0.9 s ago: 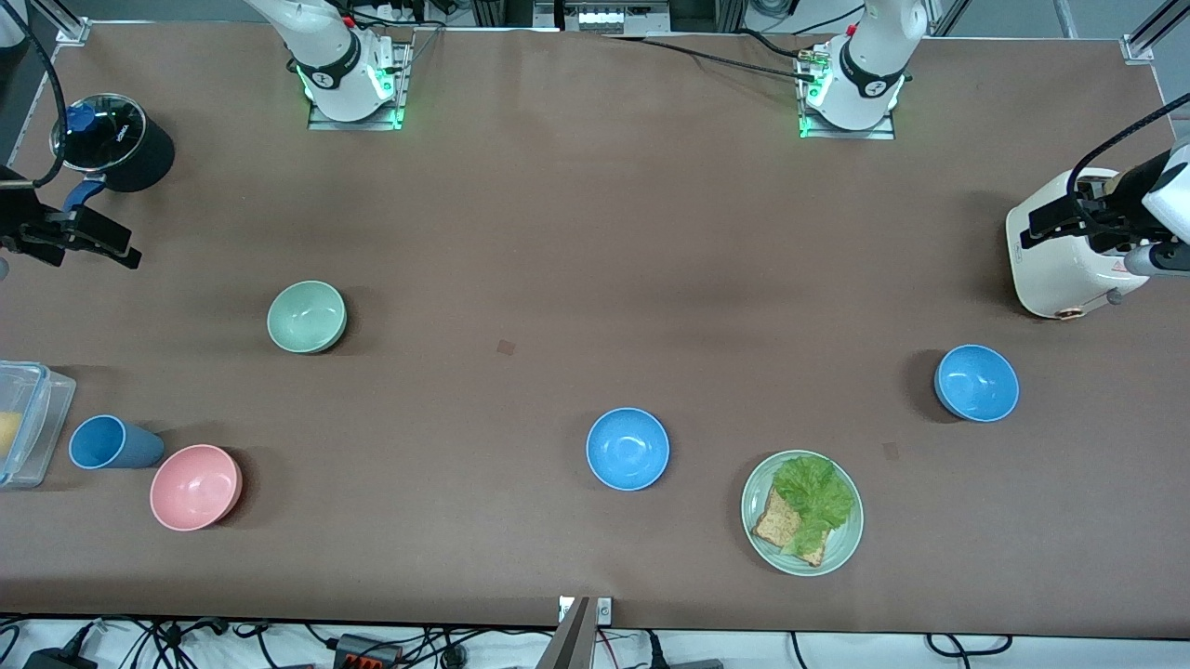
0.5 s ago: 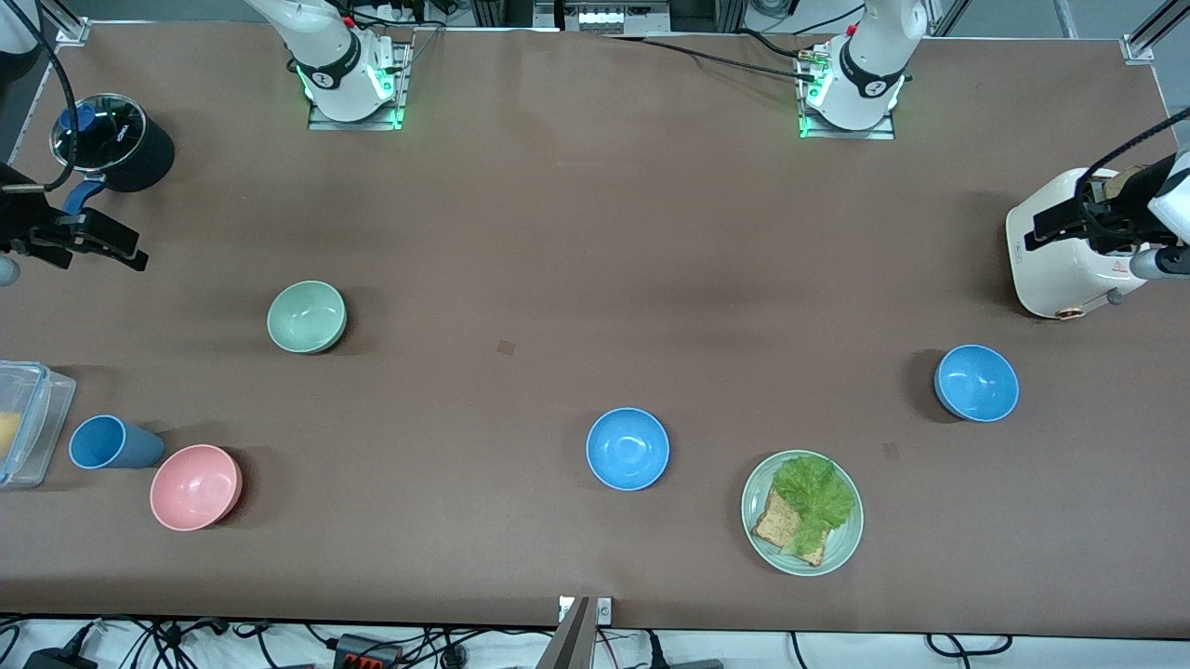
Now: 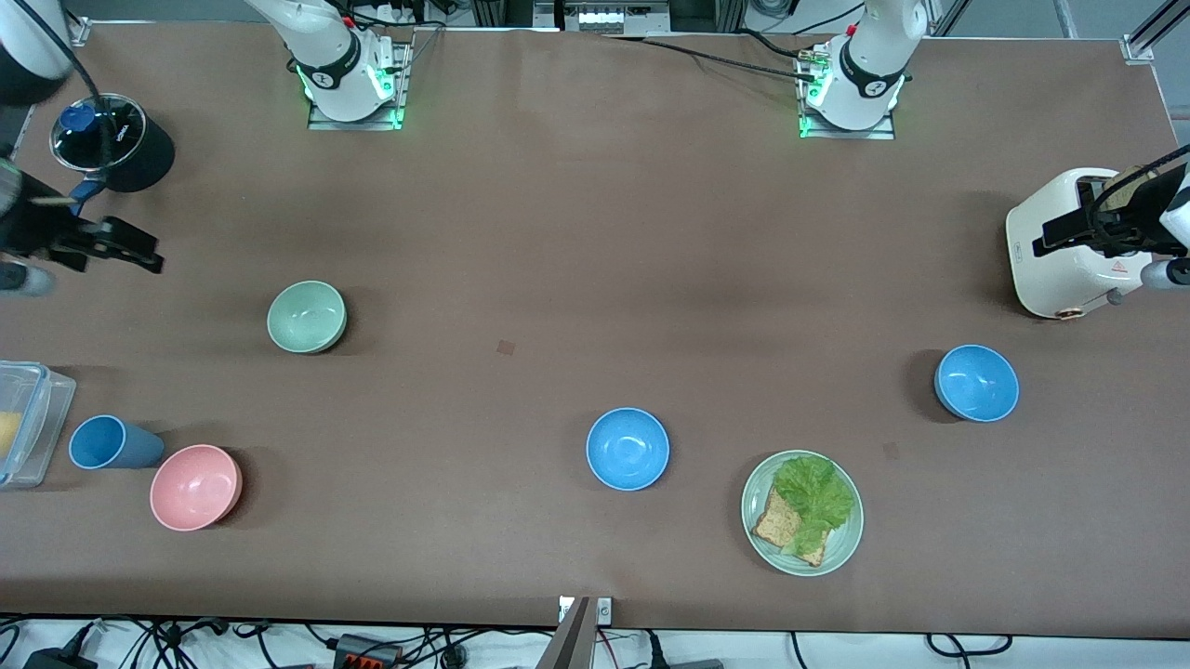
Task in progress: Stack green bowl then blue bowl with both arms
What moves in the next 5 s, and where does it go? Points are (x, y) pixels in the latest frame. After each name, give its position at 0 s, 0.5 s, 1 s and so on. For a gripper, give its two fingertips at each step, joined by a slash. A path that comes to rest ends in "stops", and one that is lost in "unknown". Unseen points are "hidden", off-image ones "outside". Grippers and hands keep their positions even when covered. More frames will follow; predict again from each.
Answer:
green bowl: (307, 318) (307, 318) (307, 318) (307, 318) (310, 314) (420, 305) (534, 279) (591, 260) stops
blue bowl: (976, 383) (976, 383) (976, 383) (976, 383) (976, 383) (976, 383) (979, 379) (974, 365) (934, 335) (837, 299) (706, 262)
robot's left gripper: (1036, 250)/(1101, 252) (1034, 252)/(1098, 254) (1040, 275)/(1099, 273) (1041, 322)/(1097, 323) (1003, 368)/(1053, 370) (992, 373)/(1037, 376) (1000, 380)/(1020, 383) (1007, 379)/(1009, 379) (985, 343)/(987, 344) (870, 306)/(872, 306) (732, 254)/(734, 254)
robot's right gripper: (86, 266)/(156, 267) (193, 311)/(249, 310) (236, 318)/(286, 318) (252, 313)/(287, 314) (272, 312)/(277, 312) (352, 321)/(355, 320) (505, 285)/(507, 285) (554, 258)/(556, 257) (545, 275)/(566, 273) (413, 306)/(470, 311) (273, 324)/(332, 341)

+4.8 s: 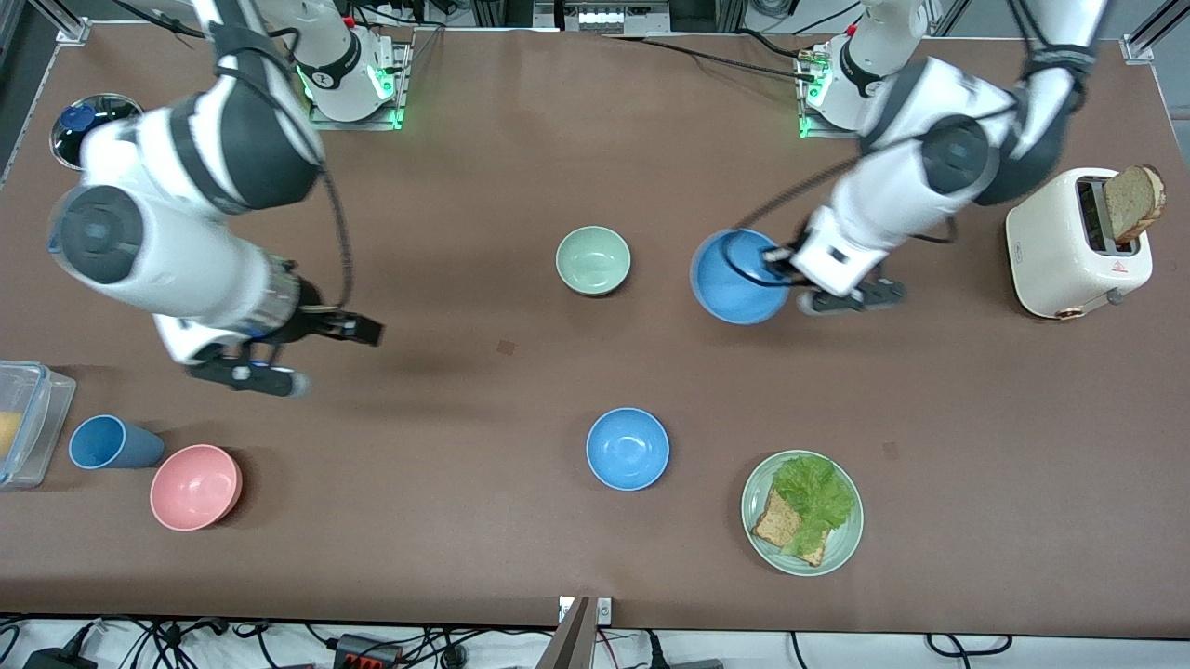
blue bowl: (740, 277) (648, 237) (610, 236) (606, 254) (599, 255) stops
robot's left gripper: (776, 274)/(778, 273) (665, 221)/(668, 220) (645, 229)/(647, 228) (644, 247)/(647, 246) (623, 237)/(625, 236) (621, 250)/(639, 245) (642, 281)/(666, 274) (728, 304)/(764, 300) (816, 311)/(872, 318) (980, 285)/(1046, 281) (1003, 245)/(1072, 242)
robot's right gripper: (314, 326)/(374, 339) (211, 330)/(272, 346) (82, 324)/(148, 336) (35, 302)/(108, 308) (59, 258)/(131, 263) (71, 240)/(142, 245) (75, 242)/(146, 246) (83, 246)/(154, 249) (75, 247)/(147, 250) stops

